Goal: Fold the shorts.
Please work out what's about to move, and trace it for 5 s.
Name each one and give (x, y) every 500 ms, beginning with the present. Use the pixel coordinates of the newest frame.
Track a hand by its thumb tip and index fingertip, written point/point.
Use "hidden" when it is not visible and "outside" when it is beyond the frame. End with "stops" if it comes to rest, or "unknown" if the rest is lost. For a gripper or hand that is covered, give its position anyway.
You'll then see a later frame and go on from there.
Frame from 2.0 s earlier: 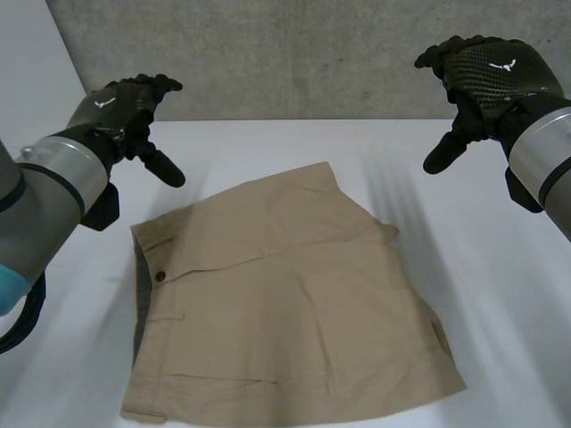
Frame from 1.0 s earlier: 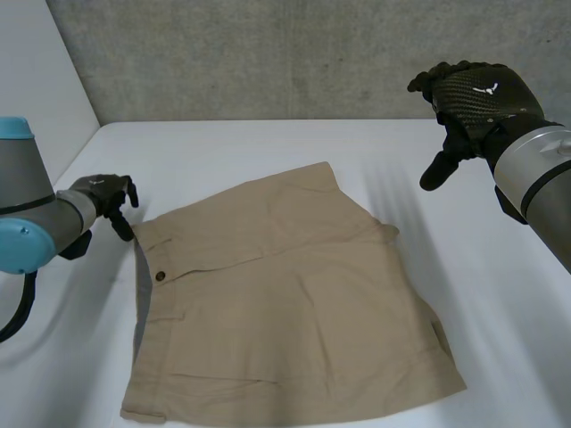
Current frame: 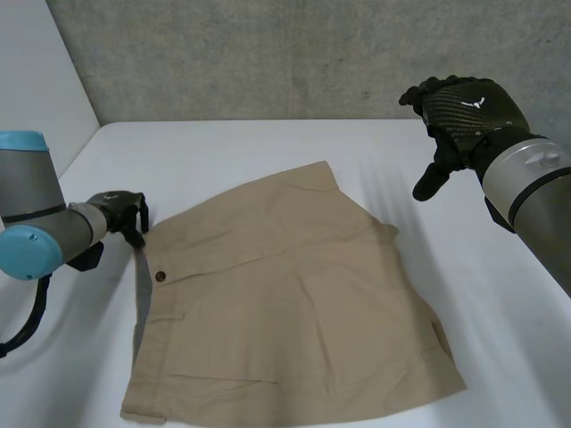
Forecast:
tan shorts: (286, 312) (288, 313) (291, 315) (265, 283) (202, 203) (203, 186) (248, 212) (293, 237) (296, 221) (275, 145) (237, 167)
left robot hand: (141, 244)/(145, 230) (178, 242)/(183, 231) (213, 266)/(221, 238) (177, 208)/(186, 166) (146, 70)/(155, 54) (147, 64)/(156, 47) (169, 146)/(179, 110) (191, 228)/(202, 174) (187, 187)/(189, 169) (110, 50)/(118, 27) (53, 39)/(77, 9)
right robot hand: (418, 195)/(401, 102) (418, 194)/(401, 101) (417, 194)/(401, 100) (418, 191)/(401, 97) (422, 182)/(405, 84) (408, 190)/(395, 99) (383, 209)/(376, 131) (358, 228)/(356, 163) (368, 190)/(363, 168) (437, 69)/(425, 35) (451, 84)/(438, 35)

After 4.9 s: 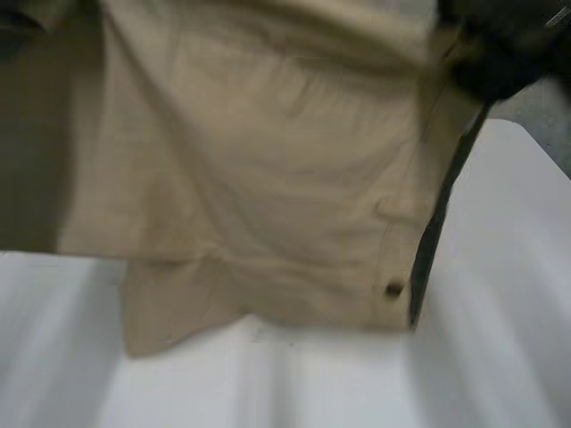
tan shorts: (232, 156) (256, 213) (270, 247) (270, 247) (269, 238) (271, 233) (275, 232) (275, 239) (272, 243) (266, 246) (265, 246)
left robot hand: (31, 27)/(58, 4) (139, 90)/(151, 29) (194, 172)/(201, 87) (170, 350)/(186, 301) (161, 324)/(174, 269) (163, 300)/(171, 253) (164, 286)/(169, 255) (165, 285)/(173, 254) (167, 310)/(179, 275) (169, 353)/(186, 312) (159, 345)/(177, 306)
right robot hand: (459, 76)/(446, 31) (417, 119)/(408, 51) (392, 201)/(369, 120) (401, 350)/(369, 303) (393, 326)/(360, 281) (393, 300)/(366, 264) (399, 277)/(383, 252) (398, 287)/(382, 263) (397, 290)/(382, 266) (395, 286)/(382, 264) (393, 286)/(381, 264)

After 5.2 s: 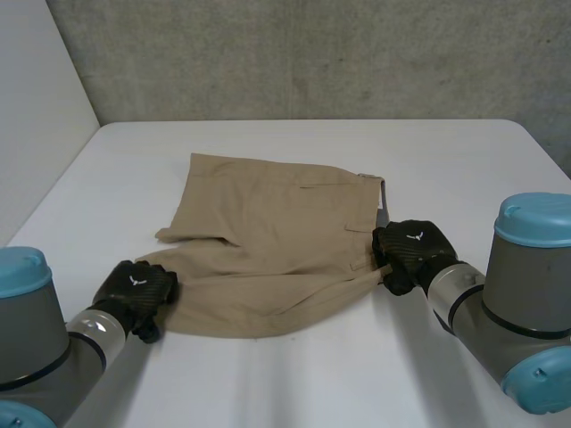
tan shorts: (265, 246) (267, 242) (308, 280) (305, 263) (310, 248) (318, 251) (321, 251) (321, 251) (334, 257) (363, 267) (314, 272)
left robot hand: (153, 337)/(172, 300) (152, 319)/(169, 293) (149, 347)/(158, 322) (160, 225)/(167, 205) (203, 179)/(210, 162) (228, 186)/(240, 155) (240, 190)/(260, 134) (211, 259)/(238, 191) (198, 267)/(219, 198) (173, 251)/(193, 177) (181, 240)/(199, 163)
right robot hand: (392, 286)/(380, 265) (392, 286)/(380, 264) (484, 306)/(456, 278) (467, 249)/(445, 221) (456, 236)/(439, 207) (463, 236)/(449, 191) (474, 220)/(459, 150) (458, 310)/(437, 245) (471, 284)/(460, 259) (477, 236)/(448, 202) (309, 311)/(243, 251)

